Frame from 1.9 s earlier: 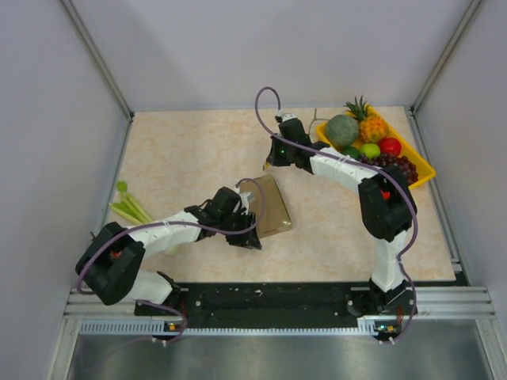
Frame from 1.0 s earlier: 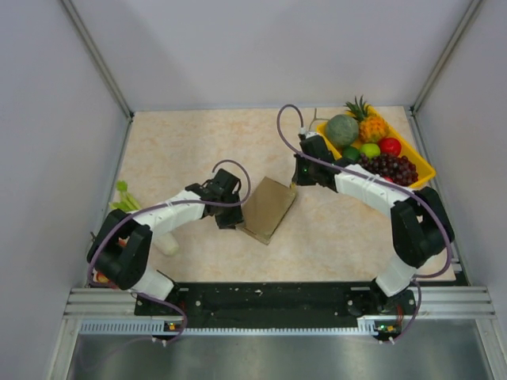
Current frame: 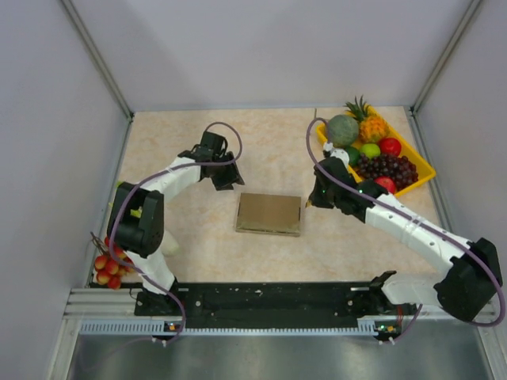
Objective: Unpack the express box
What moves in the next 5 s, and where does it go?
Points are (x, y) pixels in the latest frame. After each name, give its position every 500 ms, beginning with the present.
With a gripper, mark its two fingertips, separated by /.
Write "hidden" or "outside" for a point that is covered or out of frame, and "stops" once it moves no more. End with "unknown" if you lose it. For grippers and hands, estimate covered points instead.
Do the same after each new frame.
brown cardboard box: (269, 214) (269, 214) (269, 214) (269, 210) (271, 195) stops
yellow utility knife: (312, 200) (317, 193) (317, 188) (309, 189) (283, 198) (267, 194) (259, 196) (260, 197) (259, 201) (258, 204) (258, 208)
robot's left gripper: (234, 187)/(243, 183) (225, 205)/(242, 201) (250, 241)/(257, 242) (243, 229)/(249, 228) (245, 200)/(249, 198) (236, 196)/(246, 188) (239, 195)/(250, 187) (240, 195)/(250, 188) (240, 197)/(251, 189) (244, 194)/(253, 188) (246, 192)/(253, 188)
robot's right gripper: (313, 198)/(314, 198) (318, 189)/(320, 189) (320, 185)/(322, 186) (312, 184)/(313, 184) (283, 196)/(285, 195) (263, 191)/(265, 191) (259, 195)/(260, 194) (259, 193)/(260, 193) (258, 196)/(260, 196) (257, 201)/(258, 200) (258, 202)/(259, 201)

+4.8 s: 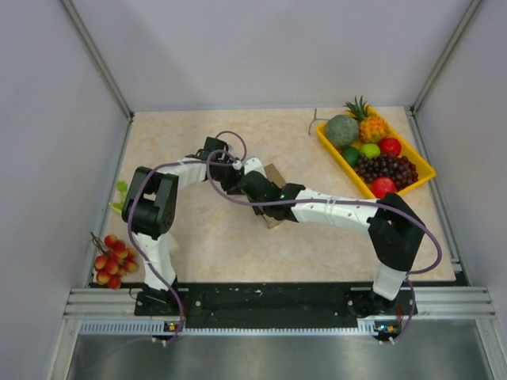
brown cardboard box: (271, 196) (271, 196) (273, 197) (275, 198) (276, 199) (277, 199) stops
yellow utility knife: (257, 207) (260, 210) (267, 215) (274, 220) (275, 220) (273, 217) (273, 221) (274, 222) (276, 225) (278, 226) (281, 228)
robot's left gripper: (246, 193)/(253, 188) (246, 193)/(254, 189) (248, 195)/(255, 190) (246, 195)/(257, 190) (244, 194)/(259, 187) (239, 199)/(254, 192) (245, 202)/(260, 194) (252, 201)/(261, 196) stops
robot's right gripper: (258, 201)/(259, 201) (260, 204)/(262, 203) (270, 210)/(272, 209) (273, 213)/(274, 212) (273, 212)/(274, 211) (271, 210)/(273, 209) (273, 215)/(275, 214) (274, 216)/(275, 215) (278, 220)/(279, 220) (280, 220)/(282, 219) (281, 224)/(282, 223)

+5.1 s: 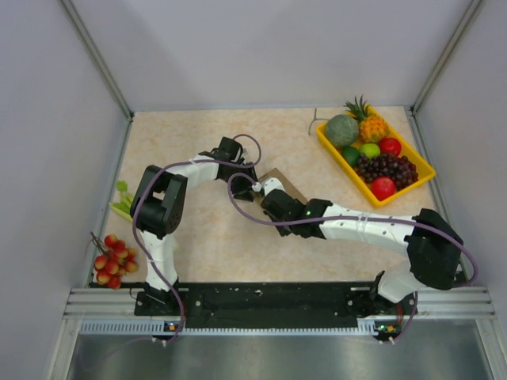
brown cardboard box: (281, 199) (281, 199) (281, 199) (276, 201) (263, 205) (252, 207) (251, 207) (253, 205) (256, 203) (258, 200) (263, 197)
yellow utility knife: (282, 229) (295, 215) (311, 198) (306, 200) (291, 197) (286, 165) (277, 156) (276, 157) (273, 161) (275, 163) (288, 173)
robot's left gripper: (252, 199)/(262, 195) (251, 198)/(265, 192) (243, 197)/(261, 190) (244, 211)/(260, 203) (239, 201)/(252, 195) (229, 209)/(243, 203) (227, 237)/(239, 233) (239, 240)/(248, 238) (240, 237)/(249, 234) (237, 233)/(247, 230) (228, 222)/(238, 217)
robot's right gripper: (281, 224)/(282, 223) (288, 203)/(289, 202) (318, 186)/(319, 185) (311, 194)/(312, 194) (284, 208)/(285, 208) (288, 168)/(289, 168) (277, 151)/(279, 151) (275, 147)/(277, 147) (273, 158)/(274, 158) (275, 161)/(276, 161) (287, 167)/(289, 167)

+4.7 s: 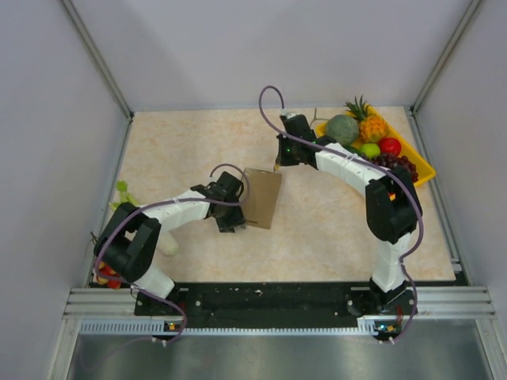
brown cardboard box: (259, 198) (266, 196) (269, 197) (270, 197) (275, 205) (274, 213) (274, 215) (275, 217) (275, 218) (273, 219) (269, 220)
yellow utility knife: (278, 163) (296, 181) (295, 167) (285, 167) (287, 180) (295, 193) (295, 194) (293, 193) (297, 192) (298, 196) (292, 200)
robot's left gripper: (234, 230)/(244, 226) (226, 212)/(235, 207) (225, 198)/(239, 188) (245, 222)/(260, 211) (248, 210)/(261, 200) (250, 206)/(262, 197) (252, 211)/(258, 208) (253, 213)/(256, 210) (252, 213)/(255, 211) (250, 215)/(252, 213) (247, 217)/(249, 215)
robot's right gripper: (278, 163)/(280, 163) (296, 178)/(298, 178) (301, 172)/(303, 172) (284, 163)/(286, 163) (288, 180)/(290, 180) (298, 191)/(299, 191) (297, 194)/(299, 194) (294, 189)/(296, 189) (299, 184)/(300, 184) (301, 194)/(302, 194) (295, 196)/(296, 196)

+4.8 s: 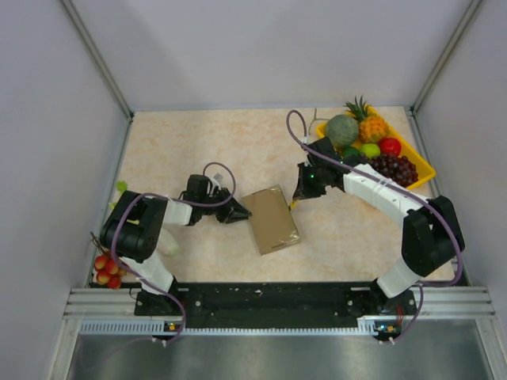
brown cardboard box: (271, 220) (266, 219) (261, 218) (255, 219) (250, 220) stops
yellow utility knife: (295, 201) (286, 199) (277, 197) (268, 199) (257, 201) (253, 198) (255, 194) (264, 188) (283, 195) (291, 196) (296, 194)
robot's left gripper: (248, 216)/(250, 214) (246, 218)/(247, 216) (244, 218)/(245, 217) (239, 221)/(239, 221) (225, 208)/(231, 202) (231, 206)/(239, 200) (235, 213)/(241, 209) (231, 205)/(242, 200) (234, 206)/(253, 200) (237, 207)/(251, 205) (243, 207)/(252, 207)
robot's right gripper: (296, 197)/(297, 197) (292, 194)/(293, 194) (284, 192)/(285, 192) (270, 195)/(271, 195) (260, 195)/(261, 195) (255, 193)/(256, 193) (253, 185)/(254, 185) (268, 183)/(269, 183) (286, 189)/(287, 189) (296, 190)/(297, 190) (297, 190)/(299, 190)

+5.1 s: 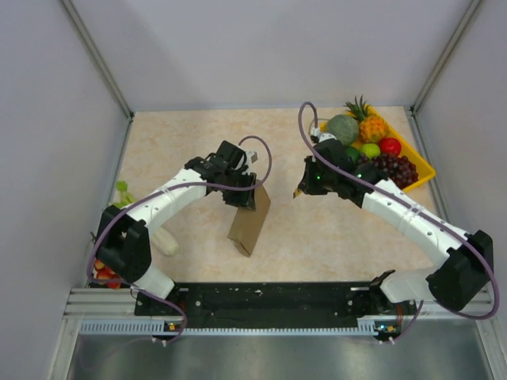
yellow utility knife: (299, 191) (317, 187) (320, 189) (312, 189) (305, 193) (300, 192) (298, 190) (295, 188) stops
robot's left gripper: (247, 208)/(255, 209) (255, 208)/(260, 213) (259, 209)/(263, 217) (258, 212)/(263, 218) stops
robot's right gripper: (302, 186)/(304, 186) (322, 182)/(324, 182) (322, 187)/(323, 187) (316, 185)/(318, 186) (311, 190)/(312, 190) (306, 189)/(307, 189) (298, 187)/(299, 186) stops

